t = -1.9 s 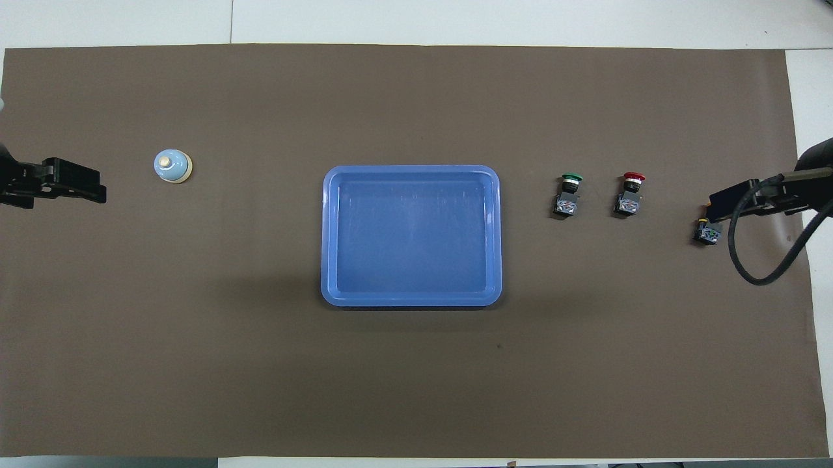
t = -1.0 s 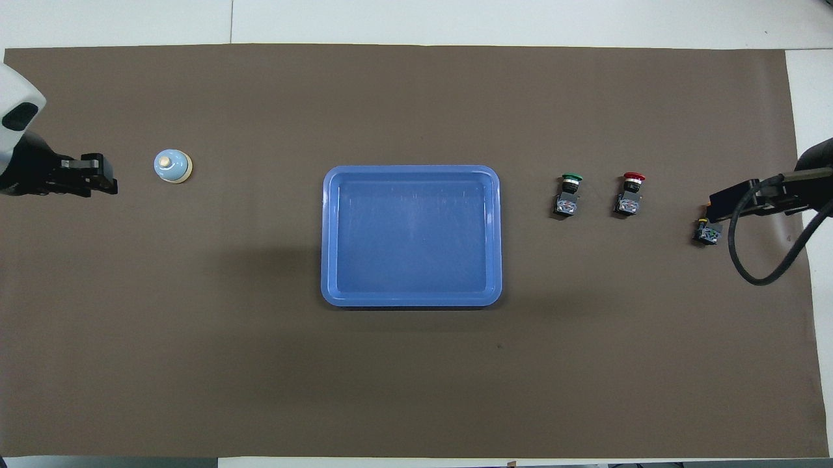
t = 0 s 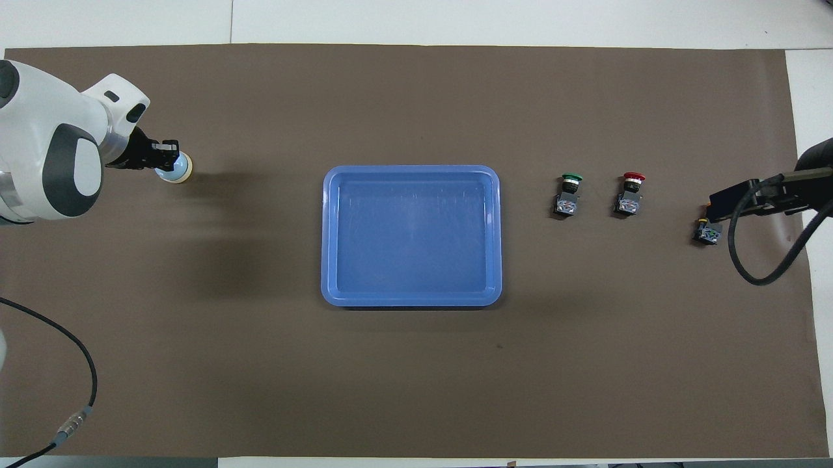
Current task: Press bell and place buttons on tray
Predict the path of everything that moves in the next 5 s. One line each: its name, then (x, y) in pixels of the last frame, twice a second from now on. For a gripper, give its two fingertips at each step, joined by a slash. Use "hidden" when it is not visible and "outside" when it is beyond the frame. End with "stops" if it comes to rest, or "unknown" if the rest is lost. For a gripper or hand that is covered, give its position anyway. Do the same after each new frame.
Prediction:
robot's left gripper: (165, 164)/(165, 164) (160, 163)/(159, 163) (161, 162)/(160, 162) (161, 162)/(160, 162) (161, 162)/(160, 162) (139, 157)/(138, 157) (81, 171)/(76, 171) (87, 205)/(25, 214) (83, 207)/(12, 218) (96, 210)/(25, 219) (100, 221)/(30, 228)
robot's right gripper: (786, 205)/(714, 213) (786, 205)/(714, 213) (786, 205)/(714, 213) (786, 205)/(714, 213) (786, 205)/(714, 213) (788, 205)/(717, 213) (788, 205)/(717, 213) (734, 199)/(667, 201) (633, 196)/(581, 191) (595, 202)/(549, 197) (585, 204)/(549, 200)

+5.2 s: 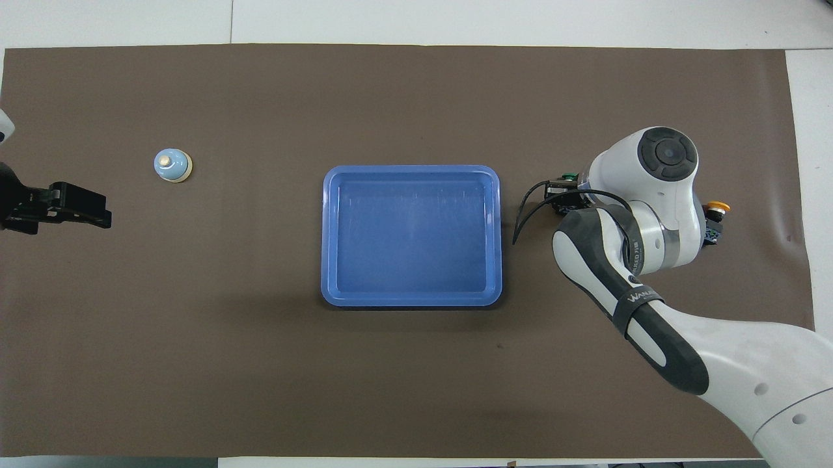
green push button: (568, 195) (561, 188) (474, 198) hidden hidden (465, 234) (465, 234) (465, 234) (465, 234) (465, 234) hidden
robot's right gripper: (578, 204)/(554, 201) (574, 197)/(554, 195) (502, 209)/(480, 208) (471, 236)/(451, 234) (475, 242)/(448, 239) (547, 205)/(495, 194) (667, 180)/(615, 170) (655, 191)/(609, 181) (640, 197)/(610, 190) (636, 191)/(615, 187) (562, 173)/(538, 170)

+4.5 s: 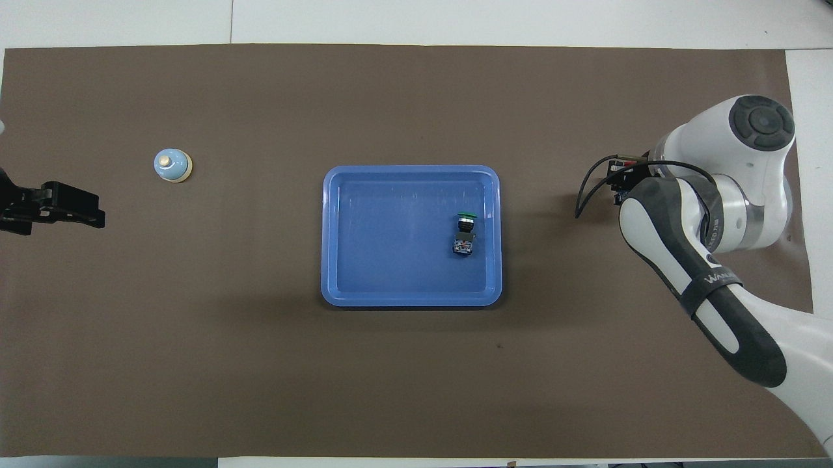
red push button: (627, 179) hidden hidden hidden hidden hidden (410, 243) stops
robot's right gripper: (636, 188)/(615, 184) (548, 176)/(524, 173) (432, 222)/(410, 218) (436, 233)/(416, 229) (427, 239)/(407, 234) (429, 247)/(390, 238) (501, 198)/(452, 180) (672, 172)/(620, 155) (735, 204)/(685, 188) (744, 225)/(697, 208) (739, 232)/(695, 214)

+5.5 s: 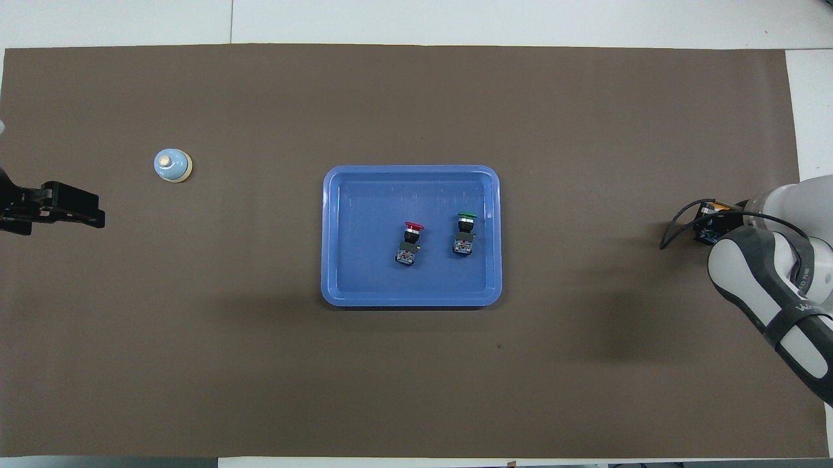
yellow push button: (712, 224) (646, 197) (594, 175) hidden hidden hidden hidden hidden (359, 243) stops
robot's right gripper: (718, 231)/(699, 223) (696, 207)/(675, 201) (572, 195)/(549, 190) (426, 217)/(404, 211) (376, 237)/(355, 233) (368, 251)/(348, 249) (377, 252)/(338, 248) (420, 225)/(370, 215) (542, 170)/(482, 155) (693, 145)/(628, 143) (780, 173)/(709, 172)

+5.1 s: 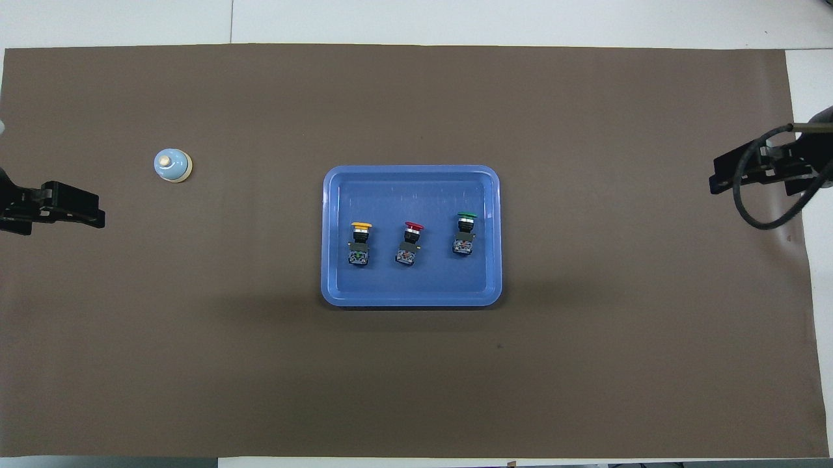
robot's left gripper: (93, 221)/(23, 229) (93, 221)/(23, 229) (87, 212)/(40, 218) (115, 175)/(114, 175) (148, 147)/(147, 147) (144, 146)/(143, 147) (144, 149)/(144, 149) (156, 157)/(156, 157) (157, 157)/(156, 157) (131, 160)/(129, 160) (95, 180)/(43, 186)
robot's right gripper: (788, 185)/(715, 184) (789, 222)/(717, 222) (794, 208)/(720, 208) stops

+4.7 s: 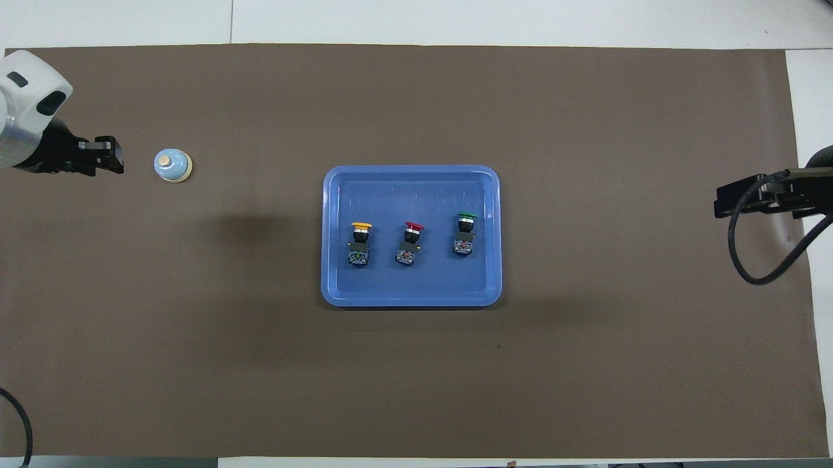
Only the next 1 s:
robot's left gripper: (113, 166)/(90, 168) (84, 197)/(13, 205) (96, 211)/(28, 219)

